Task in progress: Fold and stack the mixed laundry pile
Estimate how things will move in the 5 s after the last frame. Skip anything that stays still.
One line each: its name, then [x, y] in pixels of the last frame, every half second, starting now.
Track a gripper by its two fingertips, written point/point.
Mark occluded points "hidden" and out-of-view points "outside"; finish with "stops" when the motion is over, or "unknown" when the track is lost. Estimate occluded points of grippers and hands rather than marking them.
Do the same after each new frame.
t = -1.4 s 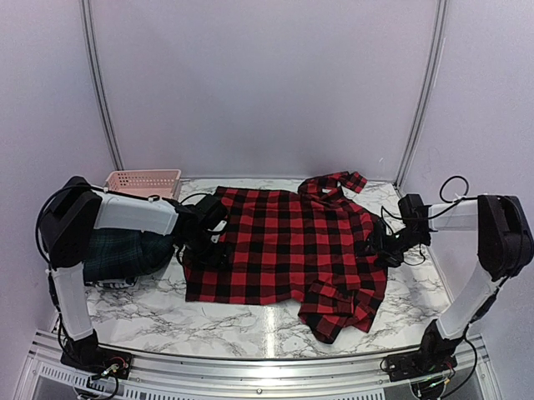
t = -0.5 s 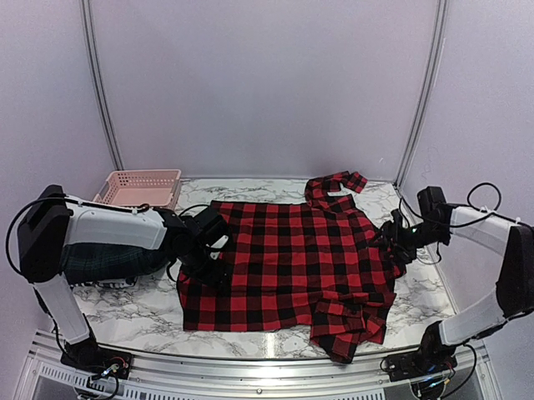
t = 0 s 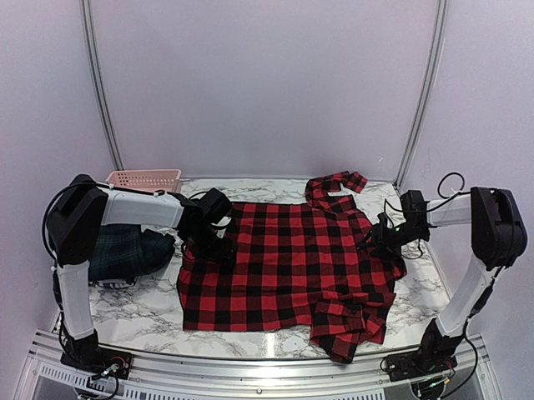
red and black plaid shirt: [295, 269] [294, 275] [293, 280] [293, 285] stops
robot's left gripper: [213, 258]/[234, 265] [209, 268]/[229, 275] [210, 279]/[229, 284] [201, 206]/[219, 203] [204, 209]/[221, 206] [207, 214]/[221, 213] [213, 215]/[223, 214] stops
robot's right gripper: [360, 245]/[371, 254] [362, 256]/[373, 264] [365, 269]/[376, 279] [363, 192]/[374, 200] [357, 208]/[368, 214] [353, 208]/[360, 213] [349, 208]/[351, 209] [348, 200]/[349, 201] [352, 203]/[358, 208] [344, 205]/[347, 208] [345, 207]/[345, 207]

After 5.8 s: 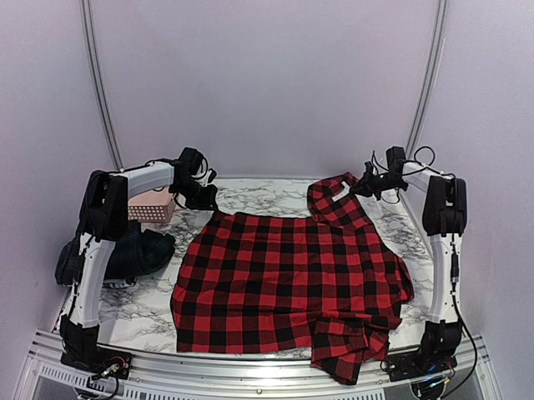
red and black plaid shirt: [293, 282] [293, 282] [293, 283] [292, 292] [292, 296] stops
robot's left gripper: [216, 209]/[216, 209] [211, 202]/[211, 202] [205, 210]/[205, 210] [201, 229]/[201, 229] [195, 234]/[195, 234] [185, 237]/[196, 247] [207, 204]/[228, 208] [204, 216]/[227, 221] [195, 204]/[220, 207] [195, 197]/[220, 199] [195, 207]/[220, 210]
robot's right gripper: [350, 191]/[350, 191] [358, 184]/[358, 184] [365, 194]/[365, 194] [370, 223]/[370, 223] [376, 240]/[376, 240] [374, 260]/[380, 267] [354, 234]/[360, 239] [323, 269]/[327, 270] [331, 246]/[339, 249] [364, 206]/[377, 216] [362, 222]/[362, 222]

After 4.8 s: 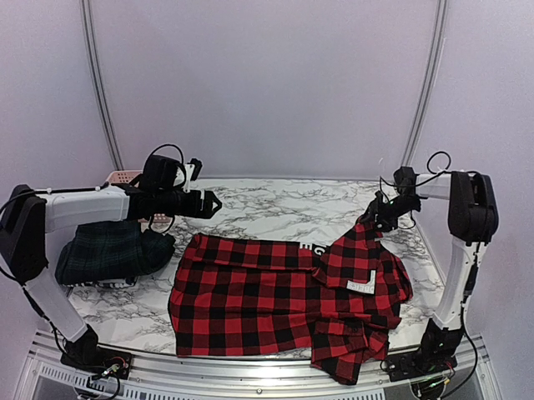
robot's left gripper: [195, 203]/[221, 205] [196, 207]/[222, 211] [200, 204]/[225, 214] [248, 284]/[262, 319] [266, 301]/[264, 335] [282, 307]/[277, 327] [308, 314]/[308, 314] [334, 326]/[334, 326] [299, 243]/[299, 243] [237, 257]/[237, 257] [218, 247]/[218, 247]
robot's right gripper: [360, 222]/[369, 229] [350, 200]/[350, 200] [307, 245]/[308, 245] [313, 301]/[314, 297] [322, 266]/[324, 264] [338, 242]/[340, 243] [352, 228]/[355, 231] [346, 224]/[348, 226] [343, 240]/[345, 242] [347, 259]/[351, 261] [351, 254]/[355, 256]

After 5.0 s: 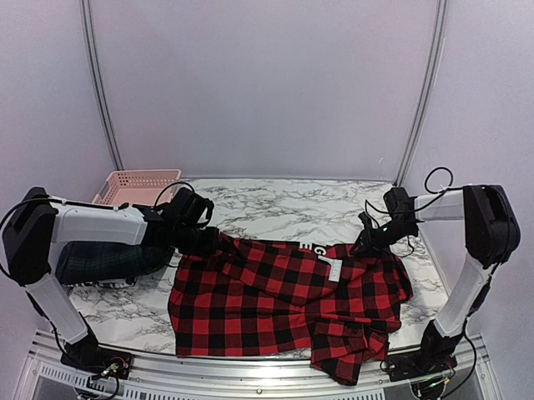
red and black plaid shirt: [290, 299] [290, 299] [290, 299] [290, 288] [288, 253] [288, 249] [288, 249] [288, 249] [288, 249] [289, 253] [290, 258]
robot's left gripper: [217, 246]/[217, 246] [191, 239]/[212, 240] [219, 246]/[231, 248] [215, 251]/[222, 252] [215, 214]/[226, 214] [214, 177]/[242, 186] [291, 231]/[311, 248] [337, 273]/[350, 297] [335, 281]/[340, 289] [323, 267]/[325, 269] [321, 347]/[320, 354]
robot's right gripper: [351, 252]/[355, 254] [359, 213]/[364, 216] [343, 258]/[349, 261] [339, 255]/[344, 258] [332, 212]/[337, 215] [350, 165]/[365, 169] [376, 200]/[394, 212] [370, 218]/[385, 231] [350, 239]/[365, 251] [348, 249]/[363, 261] [348, 248]/[364, 260]

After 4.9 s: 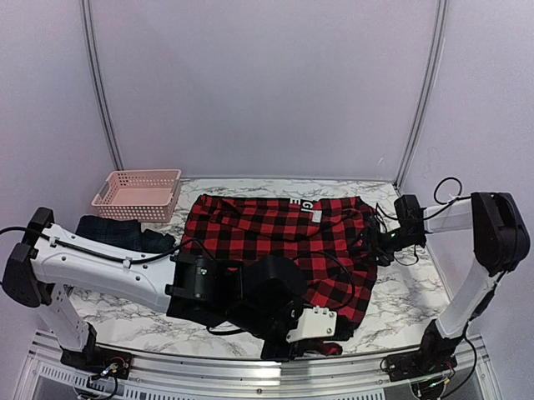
red and black plaid shirt: [290, 257] [291, 263] [292, 266] [292, 266] [292, 266] [292, 266] [293, 265] [294, 262] [295, 254] [297, 247] [297, 244]
robot's left gripper: [321, 344]/[320, 350] [309, 341]/[306, 359] [204, 230]/[235, 242] [189, 257]/[223, 259] [181, 275]/[203, 272] [181, 288]/[198, 284] [194, 286]/[194, 286] [197, 261]/[197, 261] [189, 228]/[189, 228] [191, 222]/[191, 222] [193, 227]/[193, 227]
robot's right gripper: [348, 249]/[363, 260] [361, 222]/[376, 231] [362, 293]/[374, 300] [356, 306]/[365, 309] [357, 303]/[357, 303] [357, 298]/[357, 298] [358, 292]/[358, 292] [361, 262]/[361, 262] [362, 225]/[362, 225] [353, 210]/[353, 210] [343, 218]/[346, 219]

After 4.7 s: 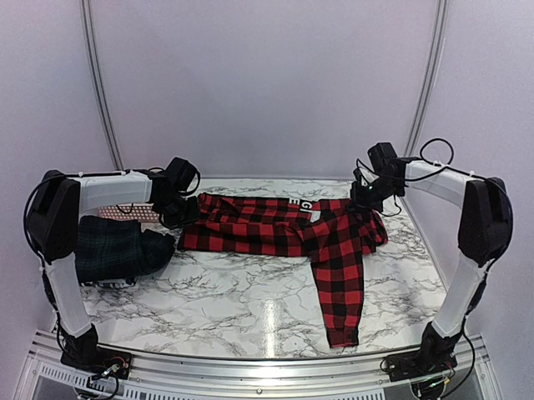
red and black plaid shirt: [297, 243] [296, 244] [295, 244] [295, 245] [296, 253] [297, 261] [299, 267] stops
robot's left gripper: [192, 223]/[192, 223] [187, 227]/[200, 224] [196, 223]/[219, 221] [202, 243]/[218, 241] [196, 264]/[216, 264] [197, 257]/[219, 258] [196, 259]/[219, 260] [197, 258]/[220, 259] [195, 257]/[218, 258] [222, 237]/[249, 251] [332, 316]/[338, 354]
robot's right gripper: [348, 210]/[348, 210] [343, 217]/[353, 221] [355, 227]/[361, 231] [356, 252]/[359, 253] [364, 266]/[370, 270] [356, 236]/[362, 239] [350, 248]/[357, 250] [352, 247]/[352, 247] [363, 242]/[363, 242] [361, 236]/[371, 239] [373, 213]/[384, 218]

